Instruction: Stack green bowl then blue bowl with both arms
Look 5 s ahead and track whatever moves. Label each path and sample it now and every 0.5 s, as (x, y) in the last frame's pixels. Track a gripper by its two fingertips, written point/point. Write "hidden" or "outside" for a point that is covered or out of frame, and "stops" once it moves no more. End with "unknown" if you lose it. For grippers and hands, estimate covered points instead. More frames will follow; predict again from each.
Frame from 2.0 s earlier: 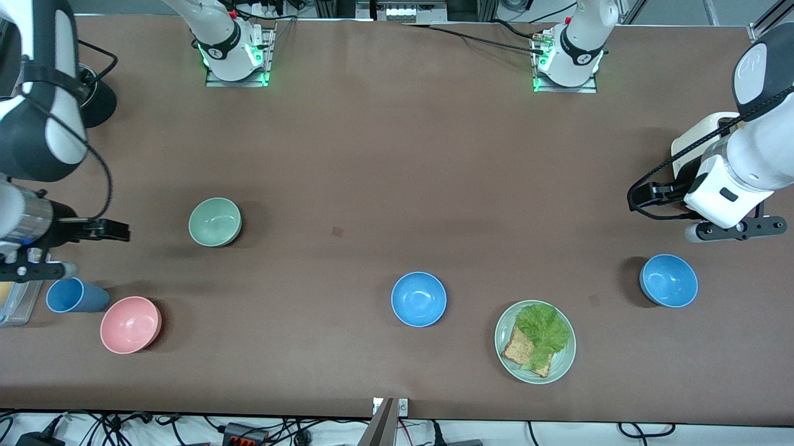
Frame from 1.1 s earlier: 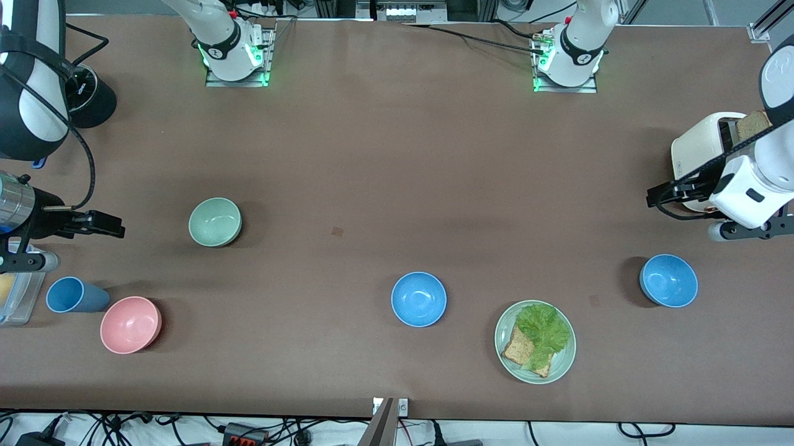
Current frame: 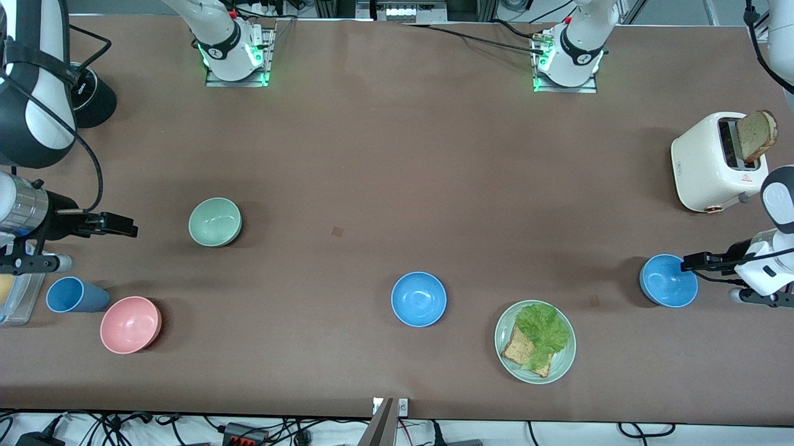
green bowl: (215, 222) (215, 222) (215, 222) (215, 222) (217, 222) (258, 221) (334, 206) (401, 191) (407, 188) stops
blue bowl: (669, 280) (669, 280) (669, 280) (671, 280) (671, 269) (670, 249) (616, 219) (556, 190) (511, 179) (463, 176) (425, 173)
robot's left gripper: (682, 268)/(720, 272) (679, 276)/(716, 281) (680, 279)/(707, 285) (692, 280)/(698, 282) (696, 278)/(698, 279) (699, 262)/(700, 263) (654, 226)/(656, 226) (584, 197)/(586, 197) (544, 187)/(546, 188) (486, 177)/(488, 177) (448, 174)/(450, 174)
robot's right gripper: (91, 232)/(133, 232) (102, 218)/(143, 218) (139, 222)/(176, 221) (175, 225)/(207, 224) (193, 219)/(204, 219) (228, 224)/(230, 223) (332, 201)/(334, 201) (377, 189)/(379, 189) (369, 200)/(387, 201) (264, 220)/(304, 225) (168, 244)/(207, 254)

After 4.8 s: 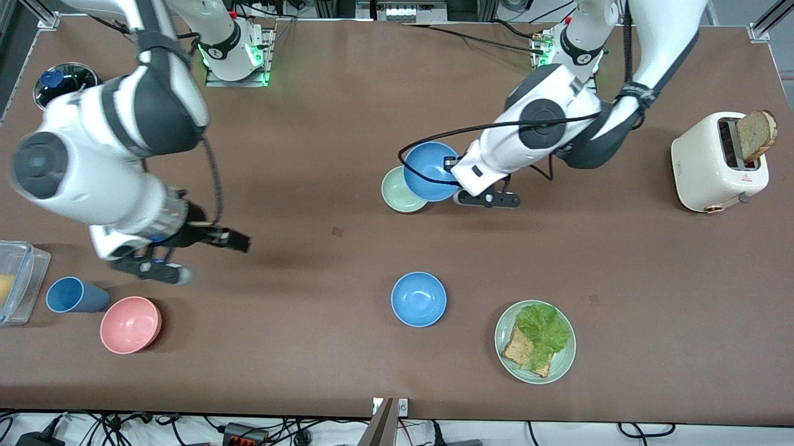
blue bowl: (433, 171) (411, 177) (406, 181) stops
robot's left gripper: (459, 173)/(461, 174) (435, 179)/(437, 180) (429, 192)/(430, 192) (426, 190)/(428, 190) (430, 194)/(432, 194) (428, 193)/(434, 195) (451, 201)/(472, 207) (513, 213)/(551, 226) (605, 210)/(646, 230) (638, 216)/(680, 223) (628, 193)/(675, 197)
robot's right gripper: (207, 237)/(246, 246) (82, 237)/(121, 246) (21, 209)/(71, 212) (40, 188)/(87, 190) (47, 165)/(95, 166) (53, 173)/(100, 174) stops

